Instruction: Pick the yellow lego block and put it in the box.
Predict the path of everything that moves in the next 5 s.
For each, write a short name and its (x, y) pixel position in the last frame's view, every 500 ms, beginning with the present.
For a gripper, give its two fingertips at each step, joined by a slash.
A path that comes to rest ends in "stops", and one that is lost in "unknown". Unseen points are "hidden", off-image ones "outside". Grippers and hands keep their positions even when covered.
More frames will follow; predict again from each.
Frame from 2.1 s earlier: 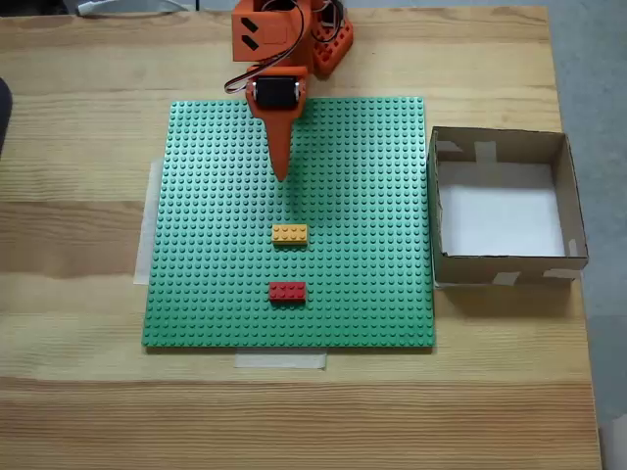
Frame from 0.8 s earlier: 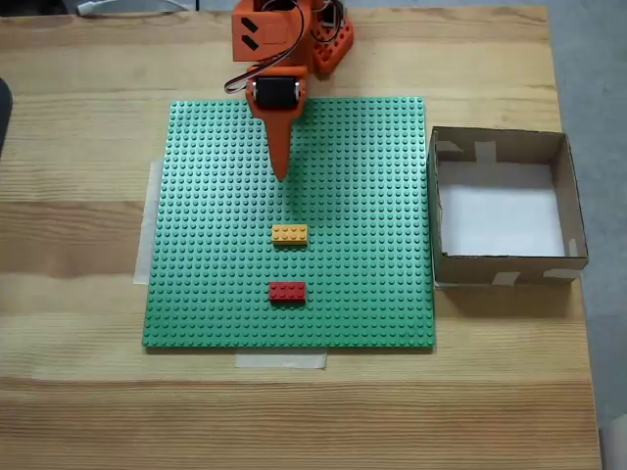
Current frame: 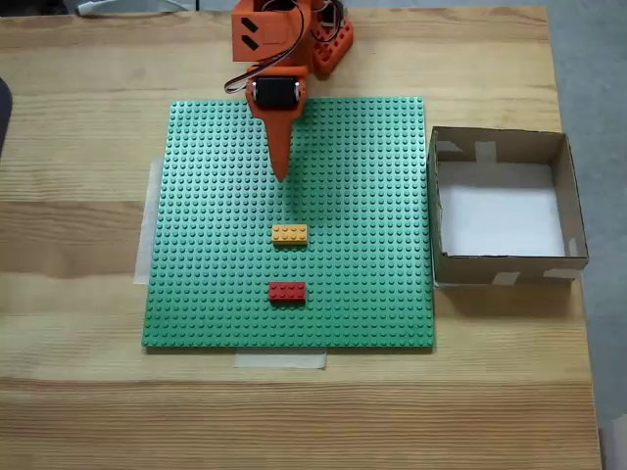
orange robot gripper: (281, 179)/(281, 176) (282, 179)/(282, 176) (284, 177)/(284, 174) (282, 173)/(282, 168) (281, 198)/(281, 187) (279, 224)/(279, 206) (280, 247)/(279, 222) (288, 259)/(286, 224) (295, 268)/(291, 225) (294, 265)/(291, 225) (291, 259)/(289, 225)

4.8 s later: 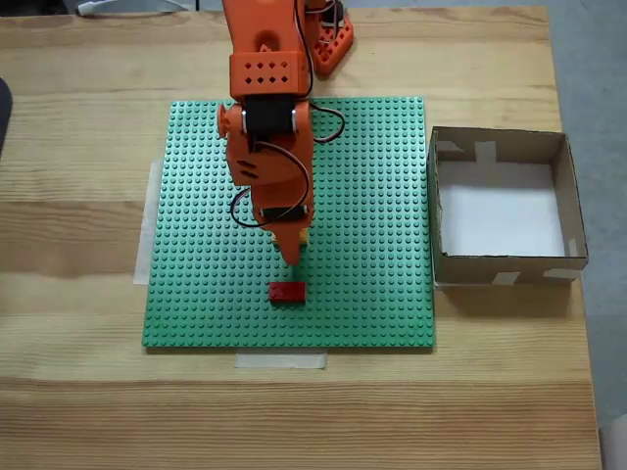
yellow lego block: (290, 234) (290, 234) (289, 232) (288, 230) (315, 213) (379, 192) (470, 146) (527, 137) (527, 174) (520, 190) (513, 207)
orange robot gripper: (292, 263)/(289, 225) (290, 253)/(289, 225) (289, 248)/(288, 223) (288, 244)/(287, 221) (316, 228)/(313, 205) (384, 205)/(376, 183) (483, 155)/(466, 139) (541, 143)/(521, 130) (540, 181)/(519, 166) (534, 196)/(510, 178) (528, 211)/(502, 191)

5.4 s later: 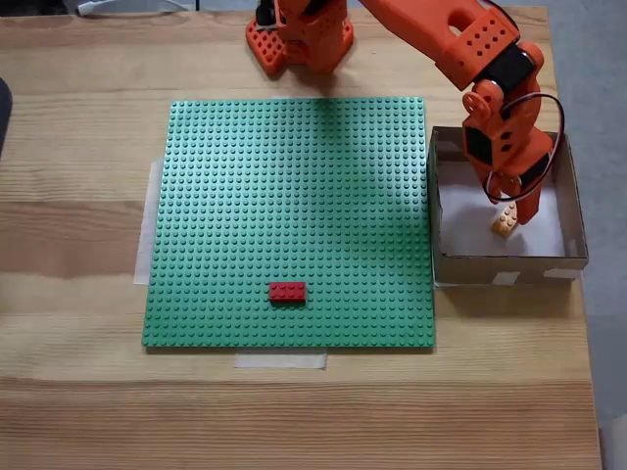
orange robot gripper: (523, 222)/(495, 201) (513, 201)/(495, 190) (487, 170)/(482, 166) (384, 151)/(381, 148) (281, 155)/(281, 152) (288, 160)/(288, 157) (291, 170)/(291, 168) (293, 179)/(293, 176) stops

